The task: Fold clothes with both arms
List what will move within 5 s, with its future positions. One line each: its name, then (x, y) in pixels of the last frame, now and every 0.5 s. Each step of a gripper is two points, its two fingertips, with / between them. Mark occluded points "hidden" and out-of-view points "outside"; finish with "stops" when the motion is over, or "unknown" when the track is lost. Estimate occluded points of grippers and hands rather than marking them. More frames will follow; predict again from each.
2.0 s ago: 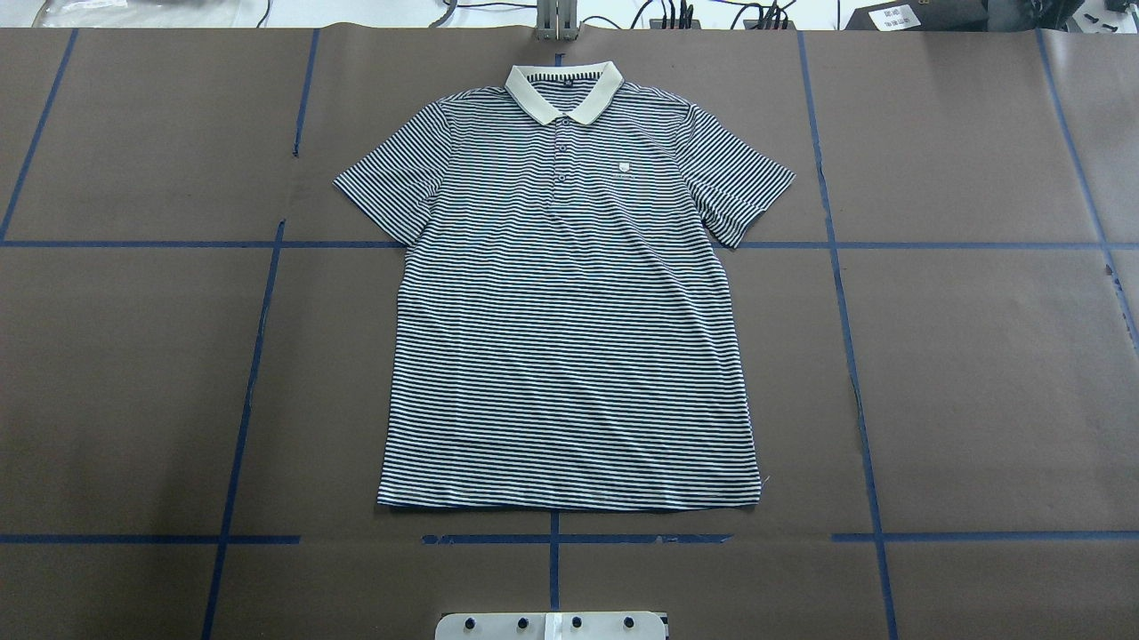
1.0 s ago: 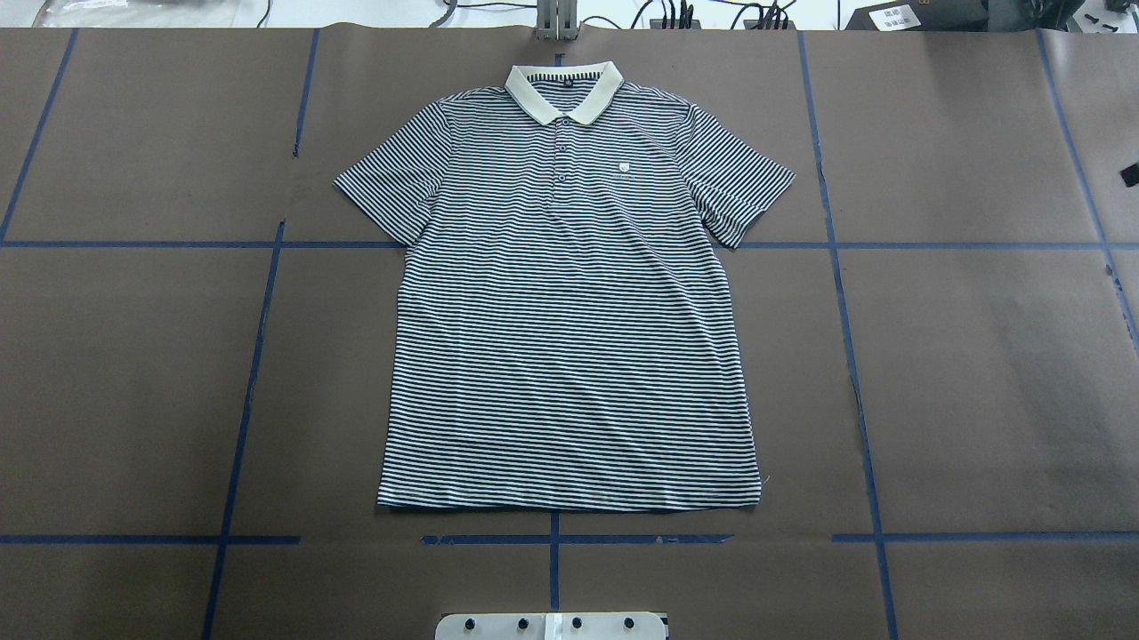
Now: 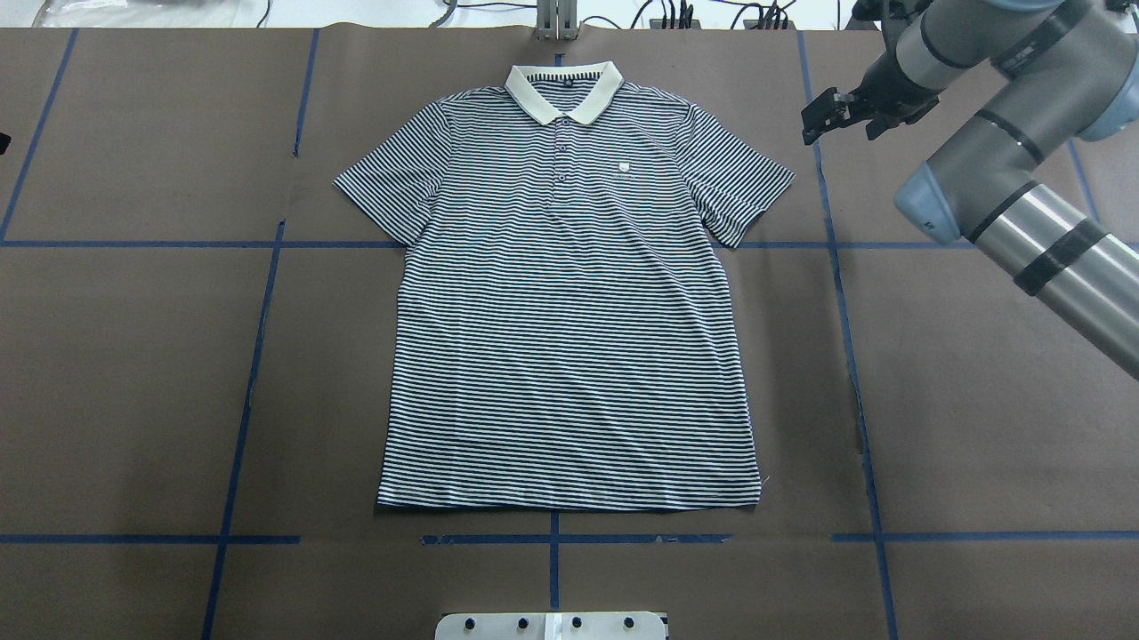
robot's left gripper: outside/(1, 147) outside/(12, 141) outside/(13, 139) outside/(14, 137) outside/(19, 130) outside/(19, 130) outside/(21, 127) outside/(20, 126) outside/(19, 127) outside/(21, 125) outside/(43, 114)
robot's right gripper: (809, 139)/(867, 133) (770, 170)/(825, 167) (765, 176)/(816, 171) (759, 175)/(806, 170) (761, 177)/(807, 172) (772, 177)/(789, 175) (769, 173)/(770, 173) (718, 159)/(718, 159) (635, 146)/(636, 146) (622, 147)/(622, 147) (611, 150)/(626, 148)

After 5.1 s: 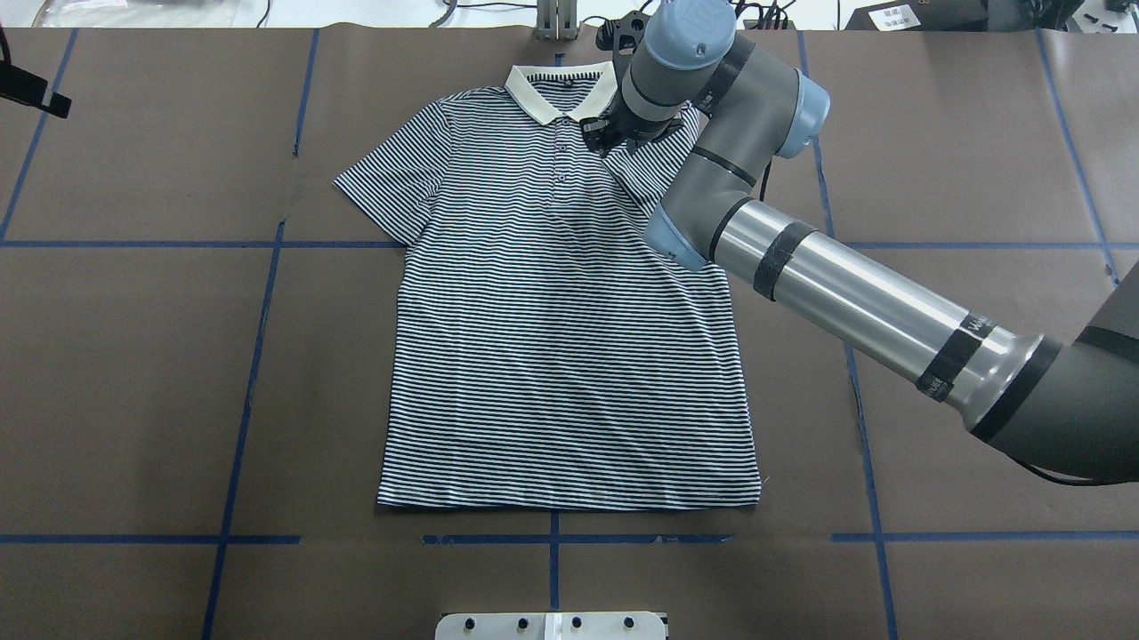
robot's left gripper: (4, 95)/(71, 112) (177, 138)/(247, 134) (278, 167)/(338, 156) (313, 178)/(371, 169) (319, 180)/(377, 172) (321, 181)/(375, 173) (334, 180)/(367, 176) (361, 172)/(362, 172) (425, 147)/(426, 147) (492, 144)/(493, 144) (488, 152)/(517, 143)
robot's right gripper: (603, 152)/(626, 148) (593, 161)/(654, 164) (672, 186)/(736, 191) (731, 190)/(793, 189) (744, 192)/(806, 189) (743, 192)/(805, 189) (744, 192)/(806, 189) (745, 193)/(807, 189) (752, 196)/(813, 192) stops

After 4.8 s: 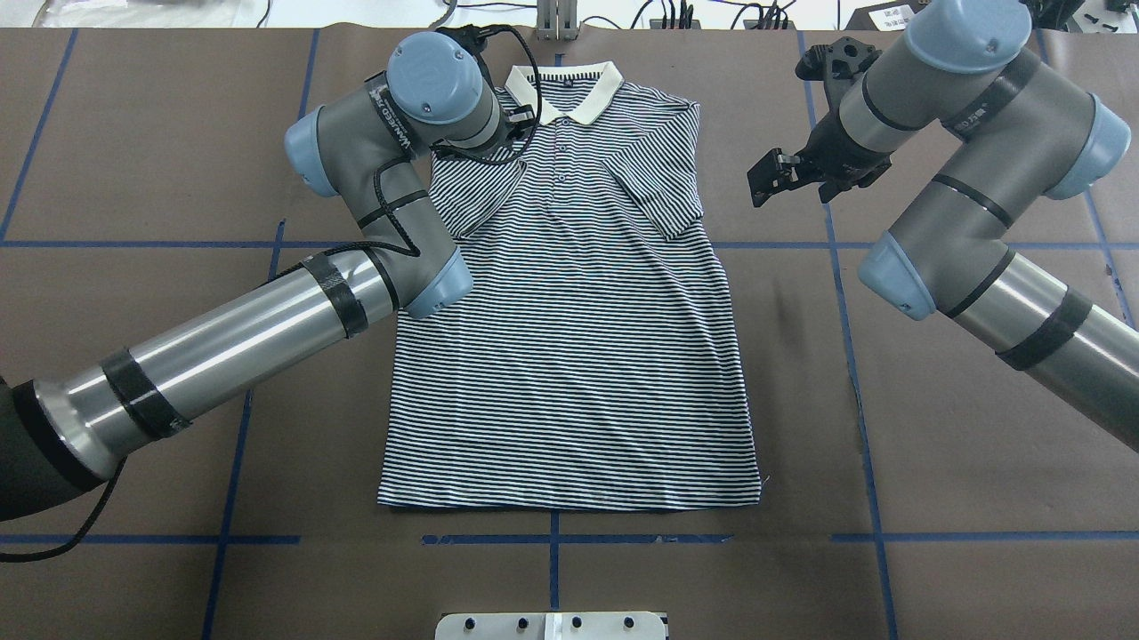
robot's left gripper: (493, 150)/(504, 146) (475, 159)/(532, 140) (417, 198)/(478, 183) (347, 220)/(418, 209) (342, 223)/(415, 213) (345, 221)/(417, 211) (346, 222)/(418, 212) (344, 223)/(417, 213) (345, 223)/(417, 213) (349, 240)/(421, 227) (349, 354)/(418, 331)
robot's right gripper: (756, 200)/(818, 196) (751, 202)/(813, 200) (752, 268)/(817, 272) (716, 401)/(783, 408) (701, 482)/(769, 490) (708, 491)/(777, 499) (716, 495)/(783, 502) (723, 499)/(770, 504) (743, 500)/(744, 500) (744, 488)/(744, 488) (742, 485)/(743, 485)

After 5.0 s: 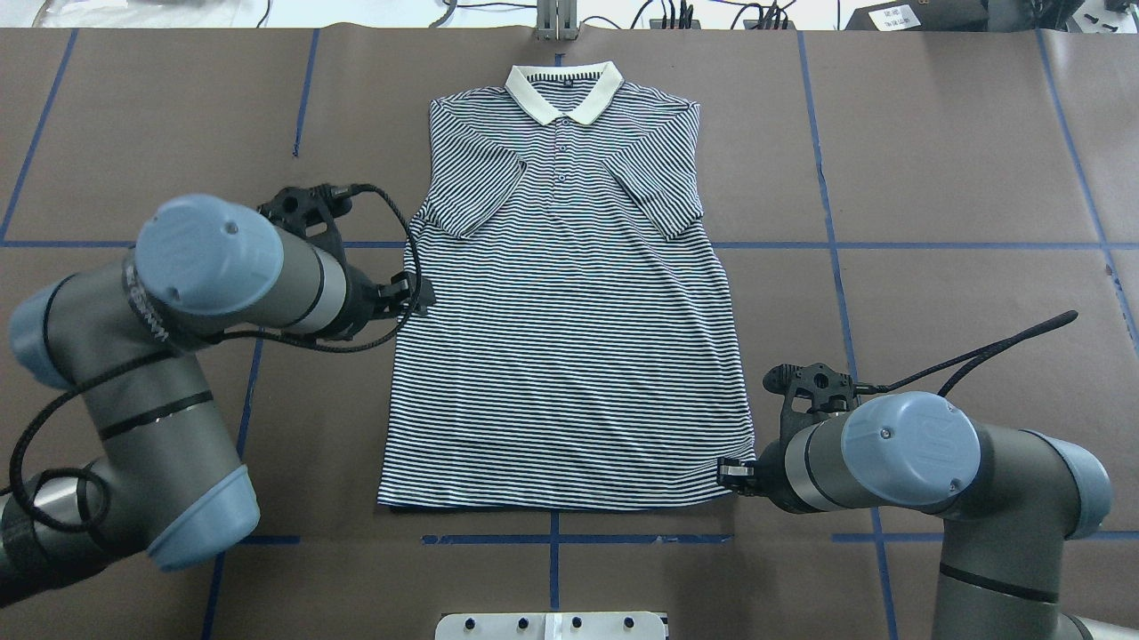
striped polo shirt: (568, 306) (568, 306) (568, 306) (568, 306) (568, 306) (567, 328) (565, 357) (561, 333) (559, 300) (554, 272) (552, 261)
robot's left gripper: (350, 350)/(419, 328) (354, 486)/(422, 456) (359, 513)/(422, 482) (368, 507)/(416, 483) (398, 496)/(399, 496) (392, 507)/(393, 507) (367, 595)/(368, 595) (364, 542)/(365, 542) (360, 382)/(361, 382) (362, 243)/(364, 242) (370, 184)/(371, 183)
robot's right gripper: (742, 485)/(743, 485) (738, 486)/(739, 486) (737, 486)/(738, 486) (737, 486)/(739, 486) (738, 486)/(739, 486) (750, 503)/(751, 504) (787, 571)/(789, 571) (756, 480)/(757, 480) (741, 296)/(742, 296) (710, 178)/(711, 179) (699, 152)/(699, 152)

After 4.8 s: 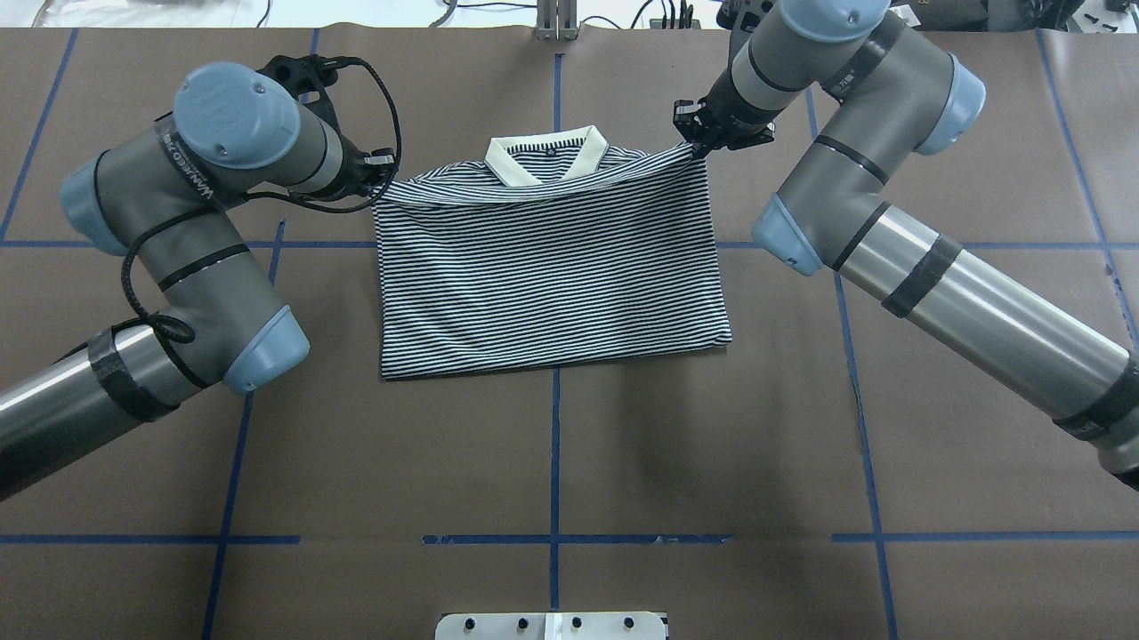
robot's left gripper: (366, 190)/(368, 190) (369, 183)/(370, 183) (380, 177)/(382, 177) (385, 173)/(399, 169) (361, 178)/(419, 161) (367, 175)/(429, 157) (367, 176)/(430, 157) (371, 182)/(433, 162) stops
robot's right gripper: (697, 152)/(698, 152) (703, 154)/(704, 154) (693, 147)/(694, 147) (682, 143)/(704, 147) (670, 146)/(726, 154) (678, 231)/(737, 245) (669, 309)/(730, 322) (677, 324)/(738, 336) (684, 326)/(740, 337) (706, 324)/(714, 326) (724, 335)/(726, 335)

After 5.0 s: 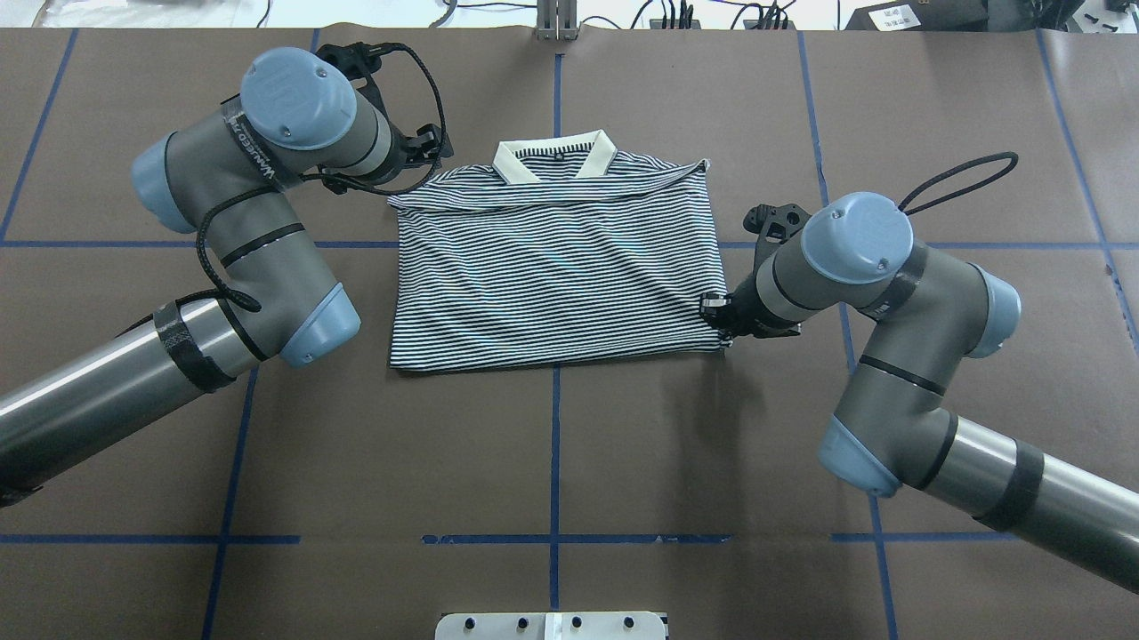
striped polo shirt: (559, 261) (613, 332) (667, 403) (698, 443) (698, 443) (698, 443) (698, 443) (695, 442) (665, 426) (613, 389) (587, 348)
robot's left gripper: (374, 184)/(436, 164) (389, 200)/(450, 179) (401, 210)/(463, 187) (430, 290)/(492, 266) (458, 416)/(520, 386) (468, 454)/(525, 424) (474, 453)/(517, 430) (495, 441)/(497, 440) (465, 372)/(466, 371) (452, 269)/(454, 268) (471, 190)/(473, 189)
robot's right gripper: (723, 334)/(725, 334) (785, 461)/(787, 461) (810, 616)/(817, 618) (750, 537)/(813, 557) (724, 389)/(795, 418) (725, 360)/(796, 390) (722, 350)/(792, 381) (724, 345)/(794, 376) (725, 339)/(795, 372) (731, 332)/(800, 365) (732, 329)/(800, 362)

